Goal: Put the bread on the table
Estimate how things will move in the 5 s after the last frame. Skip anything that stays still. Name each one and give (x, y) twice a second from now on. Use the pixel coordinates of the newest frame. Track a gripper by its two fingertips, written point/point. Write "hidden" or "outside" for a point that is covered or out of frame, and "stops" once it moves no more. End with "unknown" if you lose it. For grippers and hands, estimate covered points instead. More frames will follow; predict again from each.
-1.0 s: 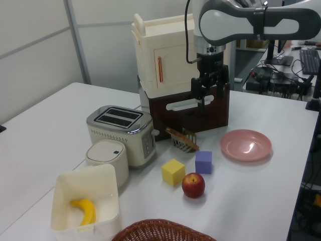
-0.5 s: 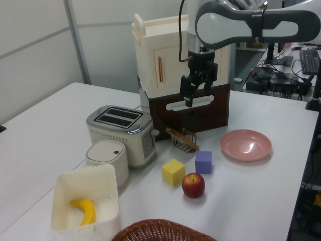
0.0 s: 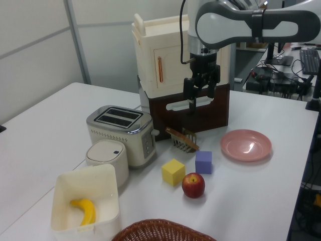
gripper: (211, 98)/(194, 109) (213, 108)/(195, 117) (200, 131)/(176, 139) (174, 173)/(145, 180) (168, 213)/(135, 217) (161, 235)/(129, 234) outside outside outside outside outside

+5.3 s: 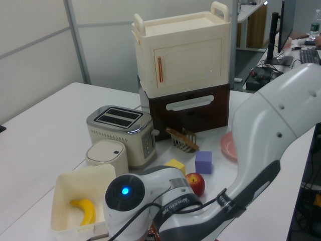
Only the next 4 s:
orange-topped bread roll: hidden hidden (151, 199) (170, 158) (177, 159) (173, 155) (140, 186) (135, 192) (135, 192)
gripper: outside (134, 235)/(130, 237) (149, 181)/(144, 183) (166, 150)/(163, 152) (174, 153)/(171, 156) (170, 147)/(165, 151) (176, 141)/(156, 155) (183, 133)/(163, 149) (210, 97)/(193, 110)

